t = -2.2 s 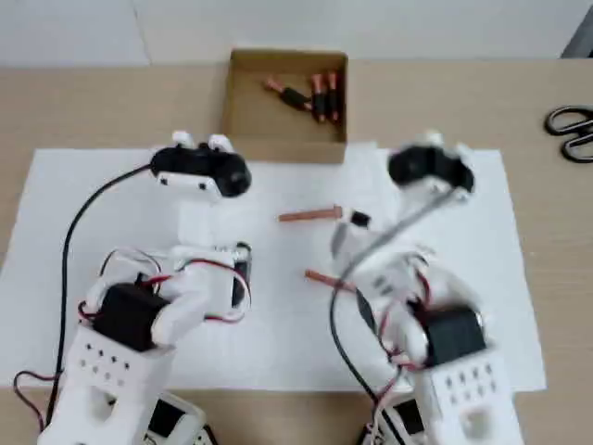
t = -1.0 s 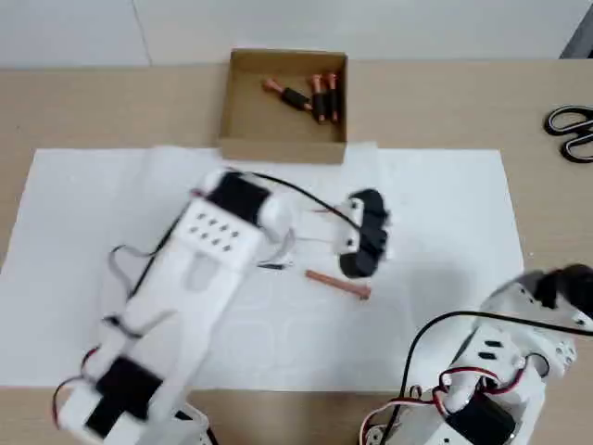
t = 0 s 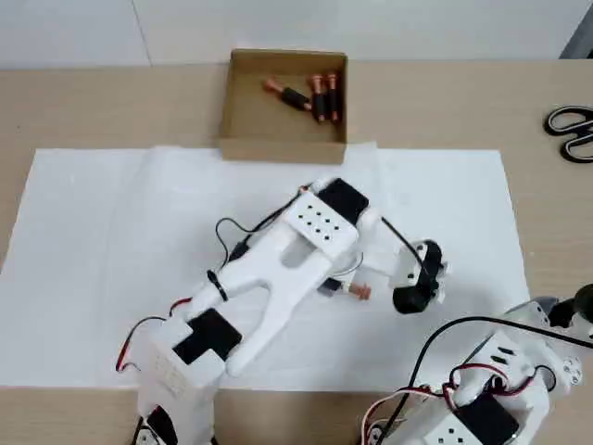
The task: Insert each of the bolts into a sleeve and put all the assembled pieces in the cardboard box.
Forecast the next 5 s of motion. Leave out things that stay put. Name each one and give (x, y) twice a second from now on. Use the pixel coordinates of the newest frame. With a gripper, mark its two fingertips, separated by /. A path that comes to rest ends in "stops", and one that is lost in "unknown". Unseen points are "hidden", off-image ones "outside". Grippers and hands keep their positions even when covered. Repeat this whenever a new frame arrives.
copper bolt: (338, 284) (338, 284) (338, 284) (338, 284) (346, 270) (351, 220) (348, 152) (334, 90) (281, 61) (267, 85) (247, 134)
black sleeve: (562, 312) (560, 314) (559, 315) (559, 315) (559, 315) (514, 295) (441, 261) (376, 233) (355, 228) (354, 227) (351, 219)
left gripper: (338, 265)/(328, 293) (347, 270)/(336, 296) (352, 274)/(343, 297) (352, 280)/(346, 296) (360, 268)/(354, 280) (361, 216)/(361, 228) (355, 145)/(362, 158) (337, 79)/(351, 89) (280, 44)/(302, 44) (264, 72)/(287, 77) (242, 127)/(265, 127)
right gripper: (550, 298)/(569, 314) (548, 300)/(567, 316) (548, 301)/(566, 317) (548, 301)/(566, 317) (548, 301)/(566, 317) (503, 285)/(523, 296) (428, 257)/(450, 260) (363, 234)/(387, 230) (342, 229)/(365, 222) (341, 228)/(364, 220) (338, 218)/(361, 210)

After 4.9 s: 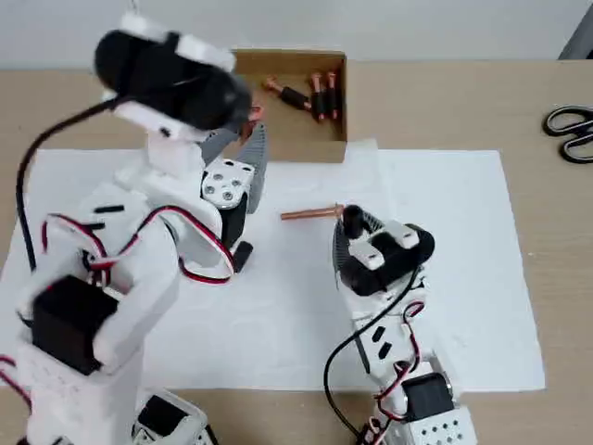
copper bolt: (244, 133) (265, 126) (283, 127) (293, 143) (300, 160) (305, 175) (309, 182) (325, 190) (323, 200) (321, 209) (321, 218)
black sleeve: (352, 221) (320, 230) (302, 234) (308, 230) (314, 227) (320, 224) (320, 224) hidden hidden hidden hidden
left gripper: (240, 123)/(262, 124) (253, 117)/(279, 119) (264, 117)/(291, 113) (274, 130)/(297, 123) (283, 143)/(304, 138) (291, 154)/(310, 153) (298, 161)/(317, 161) (320, 174)/(339, 173) (318, 189)/(337, 190) (315, 203)/(335, 207) (280, 186)/(320, 197)
right gripper: (339, 220)/(362, 211) (308, 230)/(330, 219) (290, 235)/(312, 222) (296, 231)/(317, 218) (303, 227)/(324, 214) (309, 224)/(330, 211) stops

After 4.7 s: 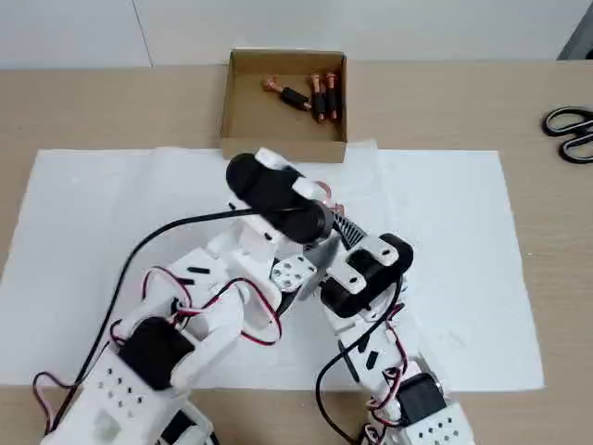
copper bolt: (321, 213) (321, 221) (339, 217) (396, 184) (408, 117) (343, 90) (307, 98) (305, 106) stops
black sleeve: hidden hidden (339, 218) (395, 186) (407, 121) hidden hidden hidden hidden hidden (303, 99)
copper bolt with black sleeve: (288, 95) (288, 95) (288, 95) (288, 95) (288, 95) (288, 95) (288, 95) (288, 97) (278, 108) (264, 122) (251, 136)
left gripper: (314, 209)/(335, 214) (257, 171)/(310, 185) (203, 165)/(250, 177) (187, 197)/(195, 199) (164, 208)/(172, 208) (135, 211)/(143, 210) stops
right gripper: (309, 224)/(331, 211) (308, 223)/(332, 211) (325, 214)/(351, 205) (380, 181)/(408, 178) (393, 118)/(419, 118) (332, 95)/(353, 91) (296, 104)/(322, 91) (293, 113)/(329, 85) (320, 90)/(363, 65) (353, 59)/(404, 41) (386, 28)/(445, 17)

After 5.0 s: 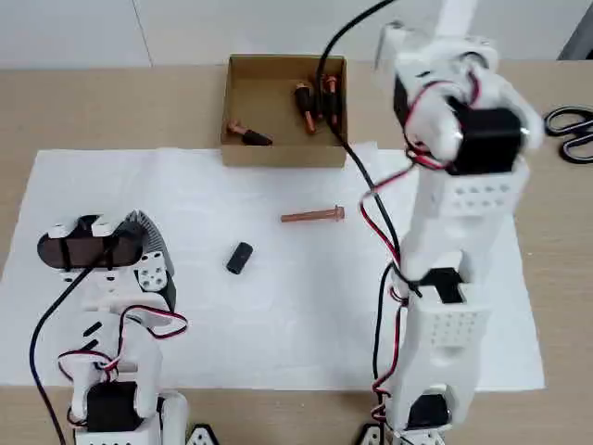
black sleeve: (240, 258) (240, 258) (240, 258) (240, 258) (240, 258) (240, 258) (240, 258) (240, 257) (241, 256) (242, 256) (252, 254)
left gripper: (132, 211)/(140, 210) (137, 203)/(144, 202) (176, 203)/(184, 204) (188, 207)/(195, 208) (189, 211)/(196, 212) (143, 213)/(151, 213) (108, 215)/(116, 214) (107, 216)/(115, 215) (107, 218)/(115, 217) stops
right gripper: (386, 28)/(445, 17) (432, 0)/(510, 0) outside (441, 98)/(528, 74) (370, 184)/(423, 172) (303, 218)/(345, 206) (257, 230)/(293, 217) (242, 236)/(272, 227) (238, 244)/(265, 237) (235, 251)/(258, 246) (243, 254)/(263, 250)

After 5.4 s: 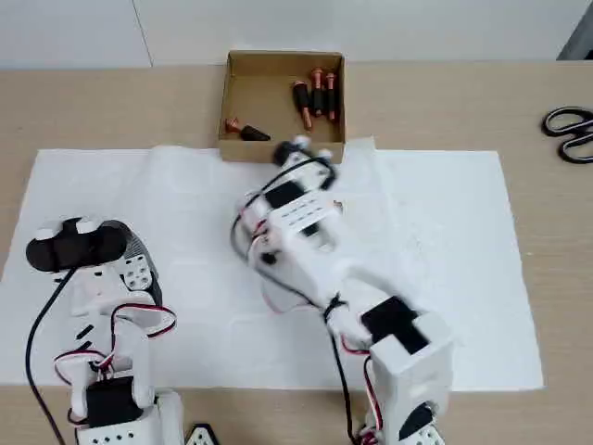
black sleeve: (271, 251) (316, 224) (360, 197) (382, 213) (430, 221) (457, 228) (453, 235) stops
left gripper: (107, 222)/(116, 221) (147, 226)/(156, 225) (187, 230)/(197, 230) (211, 248)/(220, 250) (235, 236)/(244, 239) (256, 230)/(263, 239) (279, 218)/(281, 239) (307, 199)/(307, 227) (321, 199)/(319, 230) (322, 196)/(321, 222) (322, 199)/(321, 222)
right gripper: (261, 252)/(282, 247) (304, 226)/(326, 222) (346, 201)/(371, 197) (369, 213)/(393, 209) (417, 217)/(441, 217) (445, 223)/(468, 225) (441, 229)/(464, 232) stops

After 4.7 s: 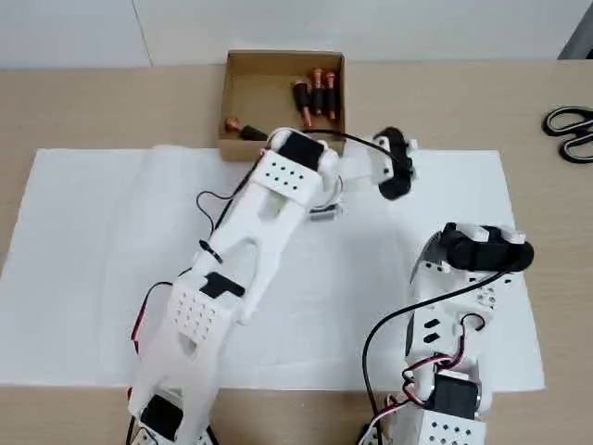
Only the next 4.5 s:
copper bolt: hidden hidden (317, 214) hidden (309, 106) (262, 160) (238, 206) (263, 179) (288, 121) (315, 128)
black sleeve: (450, 237) (450, 237) (450, 237) (434, 235) (370, 221) (370, 207) (373, 198) (373, 199) (364, 202) (343, 207)
left gripper: (322, 195)/(321, 218) (322, 202)/(322, 224) (332, 206)/(333, 221) (332, 162)/(337, 173) (312, 97)/(327, 106) (261, 149)/(280, 159) (233, 199)/(252, 210) (253, 169)/(274, 181) (272, 106)/(299, 112) (296, 107)/(319, 106)
right gripper: (439, 232)/(461, 235) (439, 232)/(461, 235) (439, 232)/(461, 235) (421, 231)/(445, 232) (357, 219)/(381, 216) (358, 204)/(383, 201) (360, 195)/(386, 191) (360, 195)/(386, 192) (351, 199)/(377, 194) (330, 204)/(355, 197)

